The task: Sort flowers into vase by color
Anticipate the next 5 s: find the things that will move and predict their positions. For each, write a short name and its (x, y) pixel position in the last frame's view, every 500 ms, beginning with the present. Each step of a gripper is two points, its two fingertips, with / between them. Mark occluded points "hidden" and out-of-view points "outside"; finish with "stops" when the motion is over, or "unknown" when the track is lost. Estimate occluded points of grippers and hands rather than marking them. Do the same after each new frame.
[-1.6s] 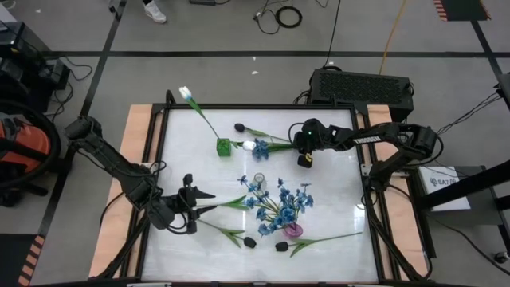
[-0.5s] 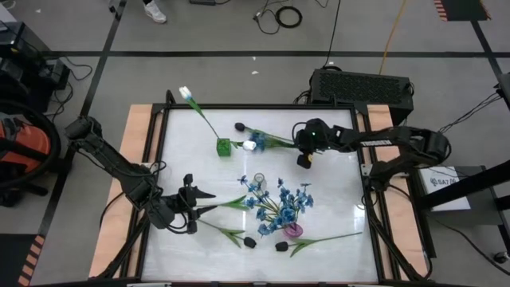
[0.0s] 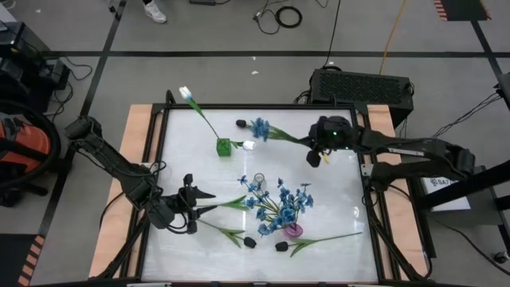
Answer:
blue flower bunch: (277, 134) (278, 150) (280, 165) (279, 169) (279, 170) (278, 169) (303, 146) (336, 117) (315, 148) (288, 198) (273, 206)
robot's left gripper: (216, 197)/(217, 206) (216, 197)/(217, 207) (224, 188)/(226, 198) (225, 190)/(226, 200) (225, 192)/(225, 203) (225, 192)/(226, 203) (225, 192)/(226, 203) (223, 188)/(224, 199) (242, 183)/(244, 196) (263, 189)/(265, 206) (277, 199)/(278, 219)
robot's right gripper: (299, 141)/(299, 141) (312, 133)/(312, 133) (321, 127)/(321, 127) (309, 155)/(310, 154) (300, 181)/(302, 175) (298, 182)/(300, 177) (297, 166)/(297, 166) (322, 139)/(322, 139) (314, 161)/(314, 161) (285, 199)/(285, 198) (272, 205)/(272, 204)

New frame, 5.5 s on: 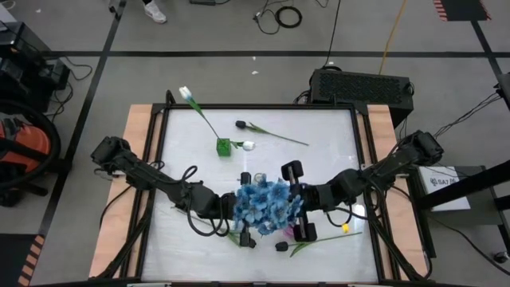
blue flower bunch: (267, 206) (291, 204) (295, 209) (301, 206) (305, 207) (307, 215) (308, 223) (306, 227) (305, 231) (308, 236) (307, 236)
robot's left gripper: (279, 205)/(279, 213) (272, 213)/(272, 214) (268, 212)/(268, 213) (269, 210)/(269, 211) (259, 212)/(259, 221) (234, 213)/(235, 226) stops
robot's right gripper: (269, 203)/(268, 202) (272, 209)/(270, 200) (275, 216)/(271, 197) (276, 217)/(272, 201) (285, 219)/(285, 218) (312, 248)/(312, 248) (297, 231)/(297, 231) (294, 230)/(294, 229) (297, 230)/(297, 230) stops

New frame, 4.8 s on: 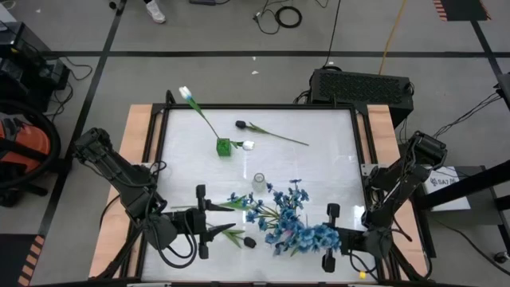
robot's left gripper: (235, 210)/(235, 223) (235, 209)/(235, 223) (235, 210)/(235, 223) (235, 210)/(235, 223) (234, 210)/(234, 223) (223, 208)/(224, 220) (213, 205)/(214, 216) (216, 191)/(219, 201) (221, 200)/(221, 209) (217, 201)/(217, 208) (216, 205)/(216, 205)
robot's right gripper: (301, 231)/(301, 231) (297, 228)/(297, 227) (297, 230)/(298, 226) (304, 242)/(303, 229) (324, 239)/(320, 221) (333, 218)/(330, 201) (324, 176)/(331, 160) (309, 159)/(314, 144) (288, 154)/(292, 141) (281, 160)/(285, 147) (281, 160)/(285, 147)

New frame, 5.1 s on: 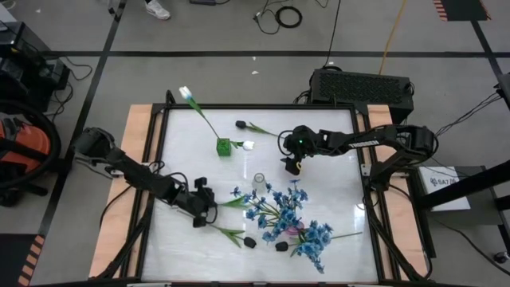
white tulip: (226, 204) (210, 175) (195, 146) (186, 119) (200, 103) (215, 101) (224, 101) (227, 101) (231, 103) (232, 108) (233, 112)
robot's left gripper: (216, 205)/(216, 205) (199, 191)/(199, 191) (184, 149)/(184, 149) (192, 127)/(192, 128) (208, 116)/(208, 116) (219, 112)/(219, 112) (224, 111)/(224, 111) (226, 111)/(226, 111) (231, 112)/(231, 112) (229, 117)/(229, 117) (227, 120)/(229, 124)

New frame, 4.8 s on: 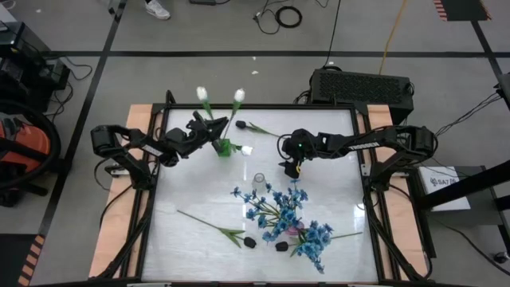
black tulip: (265, 132) (265, 132) (265, 132) (265, 132) (265, 132) (265, 132) (265, 132) (262, 136) (258, 139) (267, 115) (272, 100)
robot's left gripper: (227, 118)/(229, 121) (227, 129)/(229, 133) (216, 136)/(218, 141) (219, 155)/(220, 161) (220, 169)/(220, 174) (220, 169)/(220, 174) (220, 171)/(220, 176) (220, 172)/(220, 177) (220, 172)/(220, 177) (219, 171)/(219, 176) (220, 159)/(220, 165)
robot's right gripper: (279, 164)/(282, 151) (280, 163)/(283, 150) (282, 153)/(286, 141) (286, 144)/(289, 132) (287, 143)/(290, 134) (294, 145)/(298, 138) (295, 149)/(297, 144) (295, 150)/(295, 150) (290, 148)/(290, 148) (300, 140)/(300, 140) (301, 131)/(301, 131)

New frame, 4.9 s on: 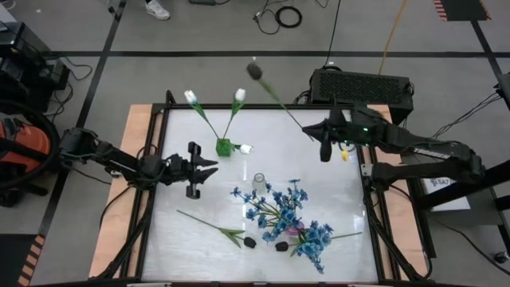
black tulip: (274, 96) (262, 116) (251, 136) (239, 156) (222, 154) (204, 151) (196, 151) (212, 155) (228, 147) (234, 148) (238, 148)
robot's left gripper: (218, 164)/(218, 169) (242, 156)/(243, 163) (243, 147)/(244, 165) (253, 154)/(253, 169) (256, 161)/(256, 163) (225, 153)/(225, 154) (210, 154)/(210, 155) (226, 158)/(226, 159) (238, 153)/(238, 154) (244, 155)/(244, 156) (247, 155)/(247, 156)
robot's right gripper: (302, 130)/(302, 130) (283, 159)/(283, 159) (273, 168)/(273, 168) (273, 167)/(273, 167) (273, 166)/(273, 166) (273, 166)/(274, 153) (280, 162)/(281, 148) (291, 159)/(292, 145) stops

